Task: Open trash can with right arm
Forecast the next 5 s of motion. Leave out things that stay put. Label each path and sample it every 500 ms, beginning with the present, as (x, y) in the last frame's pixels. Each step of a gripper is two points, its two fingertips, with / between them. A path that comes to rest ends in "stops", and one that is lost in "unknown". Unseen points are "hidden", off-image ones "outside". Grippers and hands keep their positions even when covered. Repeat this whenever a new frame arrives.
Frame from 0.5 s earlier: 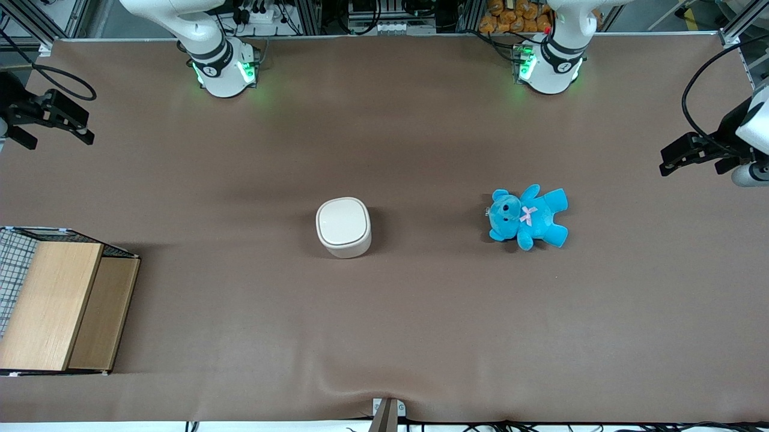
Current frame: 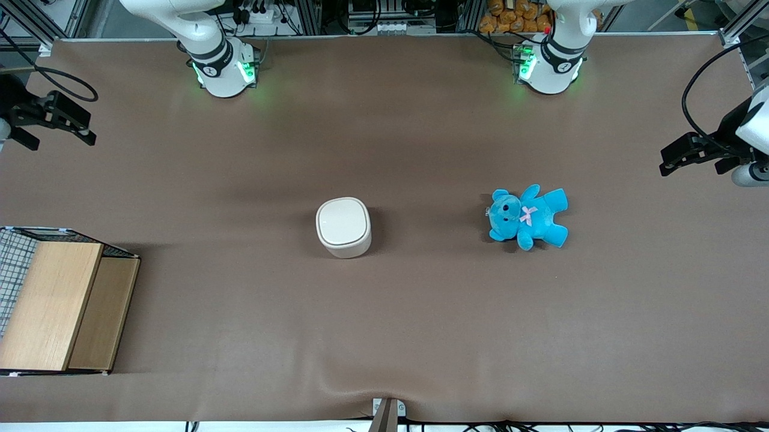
gripper: (42, 147)/(94, 142) (131, 176)/(178, 169) (259, 210)/(276, 207) (307, 225)/(307, 225) (314, 230)/(314, 230) (320, 231)/(321, 231) (321, 232)/(322, 232) (317, 231)/(319, 231) (250, 227)/(272, 226) (143, 210)/(191, 209) (66, 177)/(117, 174)

